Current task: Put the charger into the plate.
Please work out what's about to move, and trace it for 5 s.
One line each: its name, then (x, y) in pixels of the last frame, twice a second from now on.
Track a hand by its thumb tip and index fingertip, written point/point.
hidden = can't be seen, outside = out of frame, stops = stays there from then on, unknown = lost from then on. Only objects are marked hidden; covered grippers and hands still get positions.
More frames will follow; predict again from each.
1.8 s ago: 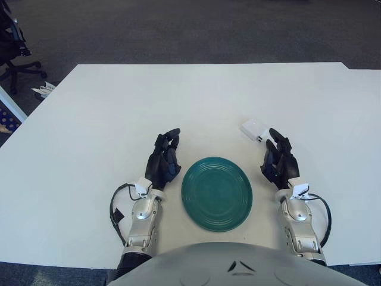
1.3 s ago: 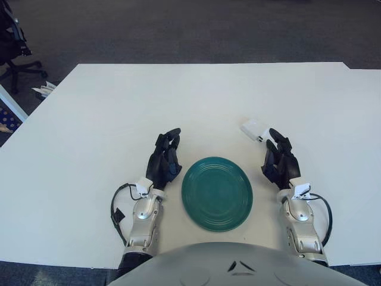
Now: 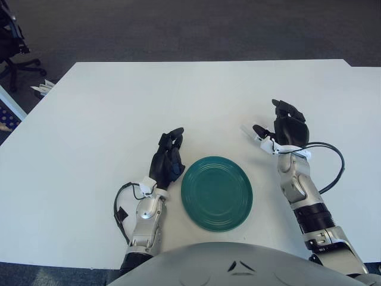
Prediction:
white charger: (254, 130) (254, 130) (252, 129) (249, 126) (247, 124) stops
right robot hand: (254, 126)/(273, 100) (245, 121)/(263, 98) (238, 118)/(256, 98) (235, 116)/(253, 98) (230, 119)/(249, 100) (228, 122)/(248, 103) (228, 124)/(248, 106) (230, 124)/(248, 107) (231, 123)/(249, 107) stops

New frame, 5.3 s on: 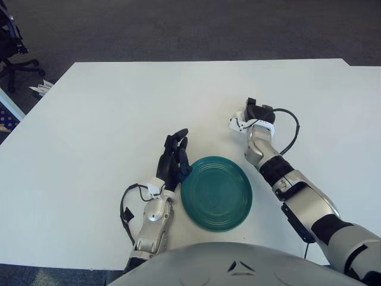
white charger: (246, 121) (248, 121) (249, 120) (251, 120) (254, 120) (255, 120) (257, 119) (257, 119) (259, 119) (262, 119) (266, 118)
left robot hand: (182, 148)/(188, 130) (183, 150)/(188, 131) (184, 151)/(189, 132) (183, 153)/(189, 134) (183, 153)/(189, 134) (180, 151)/(187, 132) (176, 147)/(184, 129) (173, 150)/(182, 131) (173, 154)/(182, 134) (174, 156)/(184, 135) (177, 161)/(190, 138)
right robot hand: (230, 120)/(248, 106) (230, 124)/(246, 108) (230, 127)/(245, 110) (232, 127)/(248, 110) (234, 126)/(251, 109) (236, 125)/(253, 109) (237, 125)/(254, 108) (238, 125)/(254, 108) (239, 125)/(256, 108) (242, 126)/(258, 107) (245, 123)/(261, 106)

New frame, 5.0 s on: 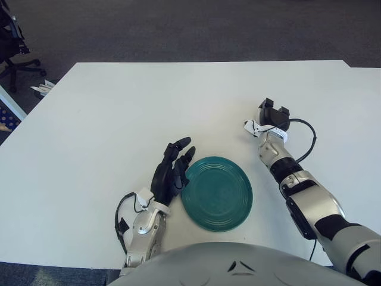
white charger: (266, 118) (270, 118) (271, 118) (271, 117) (273, 117) (279, 114) (281, 101) (274, 97) (265, 98) (242, 113) (230, 125)
left robot hand: (177, 161)/(190, 138) (166, 161)/(182, 135) (166, 161)/(182, 136) (165, 162)/(182, 136) (165, 162)/(182, 136) (165, 162)/(182, 136) (166, 162)/(183, 136) (167, 161)/(183, 135) (167, 160)/(183, 133) (168, 157)/(183, 131) (166, 156)/(180, 130)
right robot hand: (245, 123)/(261, 106) (248, 122)/(264, 105) (249, 121)/(264, 105) (249, 120)/(264, 105) (251, 120)/(265, 105) (258, 121)/(271, 104) (260, 111)/(272, 90) (255, 110)/(264, 85) (248, 114)/(252, 87) (228, 130)/(228, 103) (220, 146)/(214, 118)

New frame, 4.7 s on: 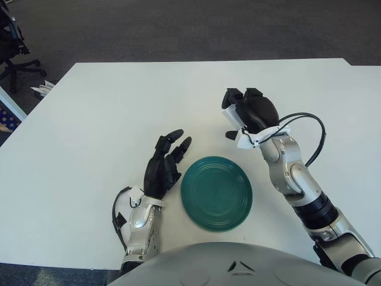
white charger: (238, 116) (225, 132) (216, 152) (215, 173) (217, 184) (221, 189) (223, 189) (220, 187) (212, 192) (208, 197) (207, 197)
left robot hand: (168, 157)/(183, 130) (165, 155)/(179, 130) (161, 153)/(175, 130) (159, 151)/(173, 129) (161, 153)/(175, 132) (166, 154)/(177, 133) (166, 154)/(178, 133) (166, 154)/(178, 133) (163, 153)/(175, 133) stops
right robot hand: (226, 134)/(223, 107) (217, 155)/(208, 126) (213, 178)/(197, 148) (217, 202)/(195, 170) (221, 214)/(197, 182) (227, 218)/(200, 188) (229, 217)/(202, 189) (222, 218)/(201, 185) (213, 215)/(192, 172) (211, 208)/(190, 160) (213, 201)/(193, 152)

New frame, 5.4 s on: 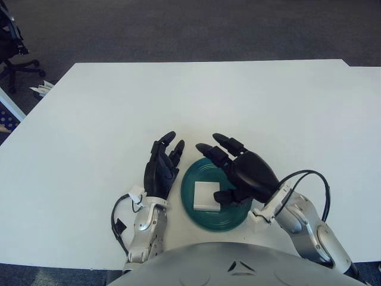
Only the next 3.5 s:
left robot hand: (161, 153)/(175, 132) (165, 154)/(177, 131) (169, 154)/(180, 130) (170, 159)/(179, 132) (159, 172)/(167, 143) (154, 154)/(160, 130) (157, 151)/(162, 128) (161, 147)/(164, 125)
right robot hand: (214, 195)/(196, 145) (237, 182)/(224, 139) (260, 169)/(252, 133) (278, 161)/(273, 131) (273, 168)/(265, 140) (271, 153)/(264, 131) (267, 146)/(261, 126) (264, 139)/(257, 121)

